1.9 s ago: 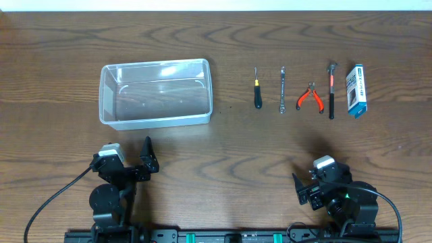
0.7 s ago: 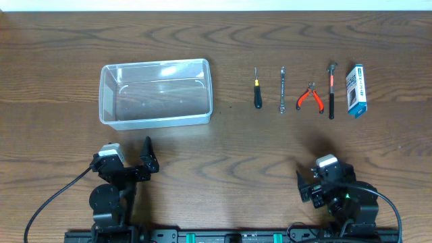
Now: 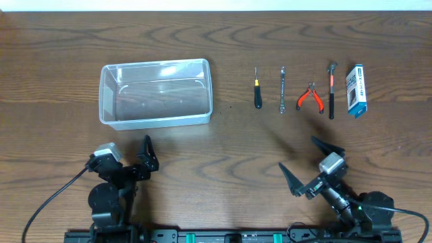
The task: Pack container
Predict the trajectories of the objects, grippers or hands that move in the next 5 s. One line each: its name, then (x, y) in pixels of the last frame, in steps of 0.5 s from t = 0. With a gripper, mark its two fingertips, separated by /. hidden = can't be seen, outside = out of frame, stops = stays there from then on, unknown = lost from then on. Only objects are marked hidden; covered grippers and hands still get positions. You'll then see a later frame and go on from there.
clear plastic container: (157, 94) (157, 94) (157, 94) (157, 94) (158, 94) (162, 94) (169, 95) (195, 88) (211, 84) (210, 83) (207, 90)
black and yellow screwdriver: (257, 89) (257, 89) (257, 89) (257, 89) (257, 89) (257, 89) (257, 89) (257, 89) (266, 89) (271, 89) (271, 89)
robot's left gripper: (119, 139)/(151, 135) (73, 110)/(115, 99) (0, 104)/(41, 81) (17, 130)/(52, 107) (25, 132)/(58, 111) stops
robot's right gripper: (281, 163)/(310, 138) (294, 104)/(326, 86) (252, 51)/(280, 34) (195, 69)/(226, 60) (196, 81)/(223, 78) (208, 87)/(221, 86) (223, 95)/(226, 95) (246, 93)/(249, 94) (264, 94)/(266, 94) (261, 87)/(266, 87) (256, 94)/(264, 92)

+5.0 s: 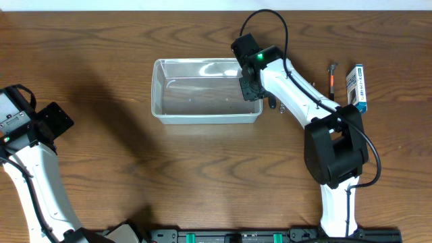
blue and white box: (356, 90) (356, 90) (356, 90) (356, 90) (356, 90) (349, 76) (339, 52) (268, 65) (241, 77) (245, 79) (245, 81)
robot's right gripper: (256, 94)/(264, 92) (256, 70)/(289, 66) (344, 53)/(379, 61) (347, 72)/(377, 78) (350, 91)/(360, 93) (352, 91)/(355, 92) (348, 59)/(352, 60) (245, 58)/(249, 57) (238, 80)/(242, 80) (246, 80)/(250, 80) (246, 80)/(250, 80)

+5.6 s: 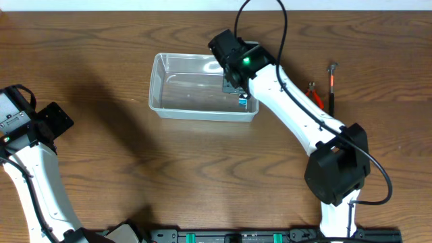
clear plastic container: (205, 87) (205, 90) (205, 94) (214, 91) stops
blue and white box: (244, 83) (247, 90) (250, 97) (257, 97) stops
small hammer with orange and black handle: (331, 90) (331, 90) (331, 90) (331, 90) (331, 90) hidden (331, 90) (331, 90) (331, 91) (330, 67) hidden
robot's right gripper: (242, 83)/(247, 84) (240, 93)/(244, 94) (248, 100)/(252, 100) (256, 99)/(260, 100) (247, 93)/(265, 96) (273, 64)/(292, 68) (340, 55)/(363, 65) (325, 81)/(345, 86) (329, 88)/(329, 88) (332, 65)/(333, 65) (241, 61)/(241, 60)

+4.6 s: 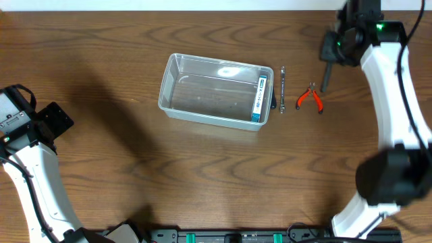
small hammer with orange and black handle: (330, 59) hidden hidden (215, 86) (221, 90) (227, 94) (232, 97) stops
red-handled pliers: (311, 98) (311, 98) (311, 98) (311, 98) (311, 98) (311, 98) (311, 98) (311, 98) (312, 97) (320, 61) (234, 55)
robot's right gripper: (329, 54)/(330, 54) (231, 67)/(231, 67) (207, 72)/(207, 71) (202, 86)/(203, 74) (224, 67)/(243, 48) (310, 78)/(331, 81) (307, 103)/(329, 108) (317, 106)/(327, 109) (321, 107)/(322, 107) (329, 81)/(330, 81) (248, 55)/(249, 54)

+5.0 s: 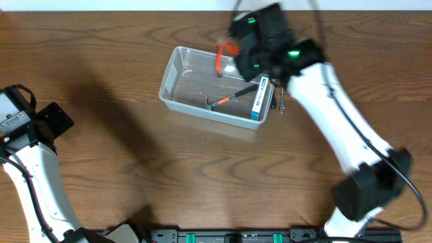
red-handled pliers: (227, 55) (194, 61) (195, 74) (198, 89) stops
silver wrench: (283, 90) hidden (283, 90) (283, 90) (283, 90) (283, 90) (283, 90) (283, 90) (284, 91) (287, 94) (271, 63)
robot's right gripper: (242, 57)/(243, 56) (205, 56)/(206, 55) (203, 68)/(204, 67) (211, 67)/(233, 39) (297, 62)/(329, 60) (284, 86)/(304, 89) (280, 85)/(295, 88) (279, 80)/(291, 83) (284, 81)/(289, 82) (287, 84)/(287, 84) (284, 55)/(284, 55)

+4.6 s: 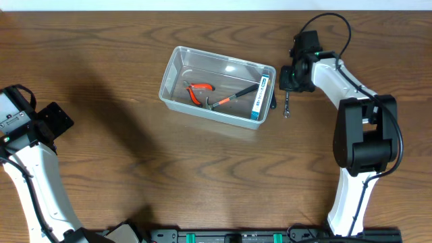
clear plastic container: (217, 87) (217, 87) (217, 87) (217, 87) (217, 87) (217, 87) (207, 85) stops
blue and white box: (260, 97) (260, 97) (260, 97) (260, 97) (260, 97) (260, 97) (245, 92) (237, 92) stops
small hammer with orange and black handle: (232, 97) (232, 97) (232, 97) (232, 97) (232, 97) (232, 97) (222, 95) stops
red-handled pliers: (198, 92) (198, 92) (198, 92) (198, 92) (198, 92) (198, 92) (189, 91) stops
silver wrench: (288, 95) (267, 55) hidden hidden (221, 76) (221, 76) (212, 74) stops
black and yellow screwdriver: (271, 89) (271, 89) hidden hidden (271, 89) (271, 89) (271, 89) (271, 89) (274, 89) (279, 76) (261, 31)
robot's right gripper: (288, 85)/(288, 85) (275, 44)/(276, 44) (204, 74)/(204, 73) (209, 82)/(211, 68) (222, 58)/(242, 39) (286, 77)/(305, 80) (263, 78)/(280, 82) (269, 91)/(282, 93) (273, 97)/(282, 99) (277, 99)/(280, 100) (262, 37)/(266, 36)

